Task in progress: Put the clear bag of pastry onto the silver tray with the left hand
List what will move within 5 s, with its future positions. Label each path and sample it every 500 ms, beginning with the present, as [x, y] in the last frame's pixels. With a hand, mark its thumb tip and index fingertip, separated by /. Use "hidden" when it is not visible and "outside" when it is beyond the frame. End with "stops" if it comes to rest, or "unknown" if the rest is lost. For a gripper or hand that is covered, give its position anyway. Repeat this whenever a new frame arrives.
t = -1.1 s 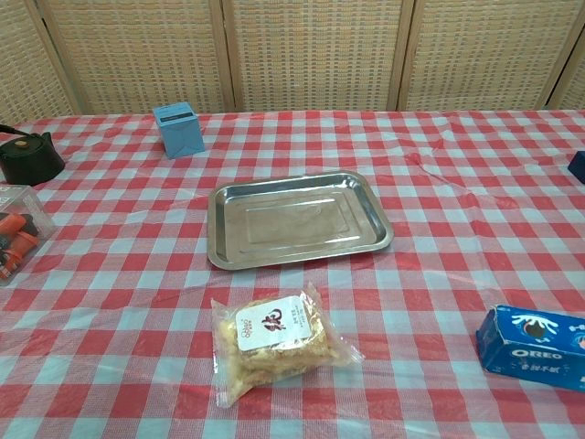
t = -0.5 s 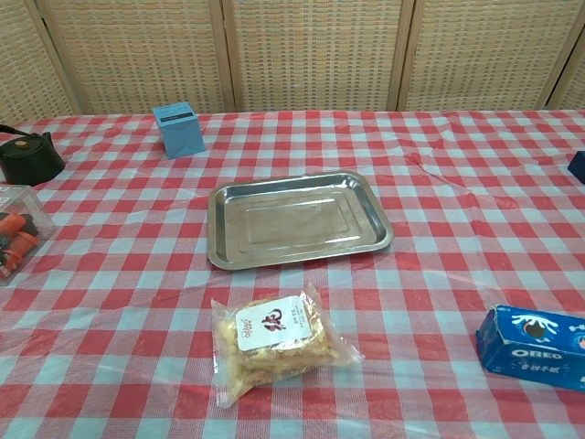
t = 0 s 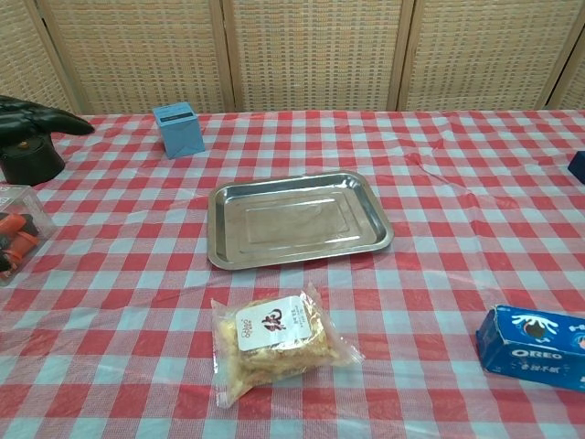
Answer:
clear bag of pastry: [277, 341] [277, 341] [277, 341] [277, 342] [279, 337] [281, 288] [268, 190] [293, 166] [307, 187] [299, 204] [299, 204]
left robot hand: [7, 265]/[92, 130] [119, 309]/[231, 207] [170, 316]/[288, 231] [207, 343]/[321, 271] [229, 352]/[337, 290] [237, 299]/[312, 253] [229, 205]/[288, 149] [260, 180]/[310, 129] [277, 194]/[327, 145] [262, 188]/[320, 117] [179, 162]/[231, 63]

